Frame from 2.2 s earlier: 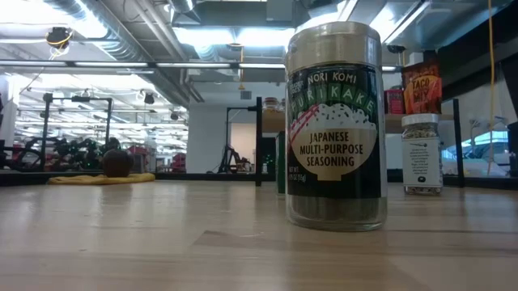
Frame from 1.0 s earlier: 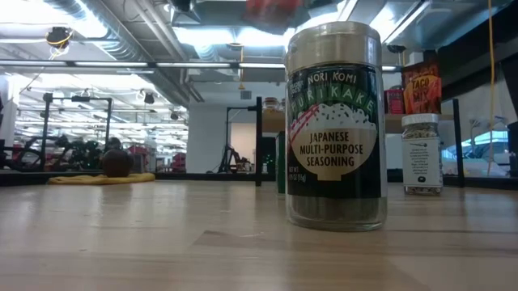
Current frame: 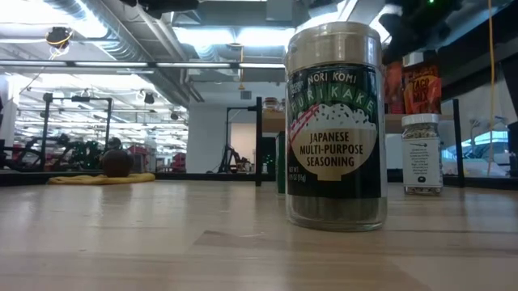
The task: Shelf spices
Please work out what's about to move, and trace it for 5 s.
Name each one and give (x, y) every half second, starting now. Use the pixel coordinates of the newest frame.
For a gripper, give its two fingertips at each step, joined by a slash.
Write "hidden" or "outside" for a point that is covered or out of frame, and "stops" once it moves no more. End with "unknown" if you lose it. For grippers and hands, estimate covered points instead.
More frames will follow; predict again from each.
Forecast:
red taco seasoning packet: (392, 86) (407, 88) (415, 88) stops
robot's right gripper: (377, 52)/(377, 52) (394, 65)/(394, 65) (396, 66)/(398, 65) (399, 73)/(404, 70) (393, 61)/(401, 57) (381, 44)/(388, 45) (393, 81)/(399, 80) (402, 81)/(409, 76) (396, 59)/(403, 61) (384, 8)/(383, 20) (349, 59)/(349, 63)

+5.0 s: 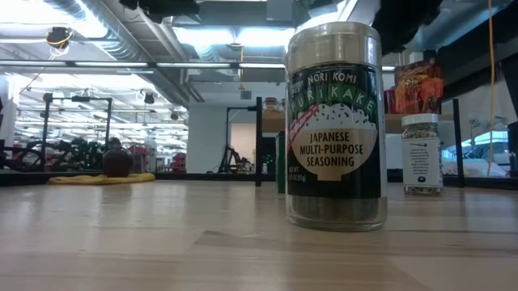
robot's right gripper: (349, 59)/(349, 63) (320, 104)/(320, 106) (327, 124)/(322, 122) (331, 133)/(323, 132) (329, 142)/(321, 140) (329, 149)/(323, 147) (322, 105)/(318, 107) (294, 59)/(293, 60) (279, 64)/(282, 66) (267, 76)/(271, 78) (267, 78)/(271, 79)

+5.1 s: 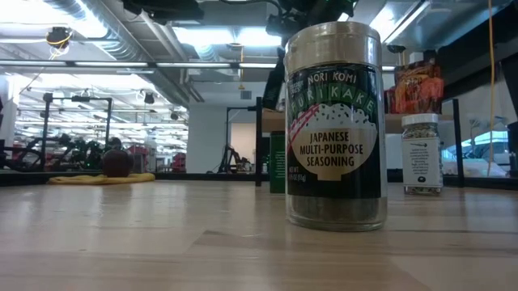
robot's right gripper: (266, 77)/(270, 77) (267, 78)/(271, 78) (268, 63)/(275, 60) (297, 61)/(299, 62) (281, 98)/(292, 84) (273, 95)/(283, 81) (278, 89)/(287, 73) (300, 48)/(301, 57) (301, 34)/(296, 50) (307, 103)/(303, 107) (300, 130)/(298, 129)

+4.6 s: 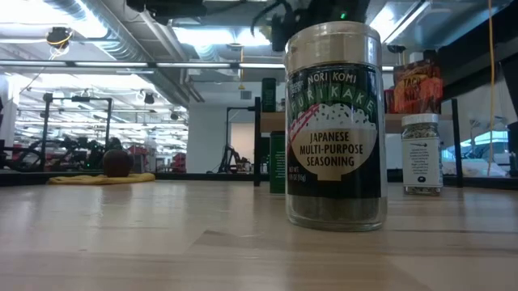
robot's right gripper: (302, 114)/(300, 115) (302, 140)/(299, 137) (302, 152)/(299, 149) (309, 100)/(307, 100) (301, 73)/(306, 72) (292, 81)/(301, 81) (287, 77)/(296, 77) (303, 71)/(310, 70) (292, 84)/(303, 80) (297, 86)/(310, 81) (296, 45)/(305, 60)

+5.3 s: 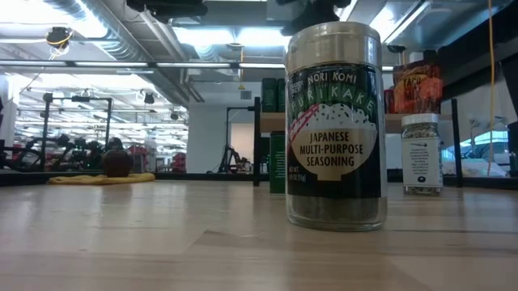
robot's right gripper: (273, 2)/(279, 30) (264, 87)/(269, 90) (268, 122)/(271, 123) (273, 141)/(275, 139) (280, 134)/(281, 133) (297, 56)/(301, 58) (305, 73)/(311, 75) (294, 78)/(302, 81) (295, 72)/(303, 75) (317, 84)/(325, 82) (301, 99)/(312, 96)

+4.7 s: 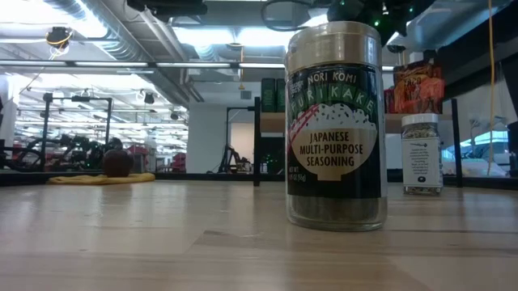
robot's left gripper: (206, 11)/(202, 6) (206, 10)/(202, 6) (206, 11)/(202, 6) (207, 10)/(202, 5) (207, 9)/(203, 4) (207, 8)/(203, 2) (216, 13)/(212, 7) (217, 8)/(214, 3) stops
robot's right gripper: (311, 97)/(321, 93) (300, 100)/(312, 96) (313, 80)/(323, 78) (361, 35)/(354, 60) (353, 6)/(354, 23) (342, 19)/(357, 29) (331, 21)/(348, 31) (329, 18)/(344, 34) (334, 24)/(338, 46) (330, 24)/(323, 58) (316, 51)/(313, 82)

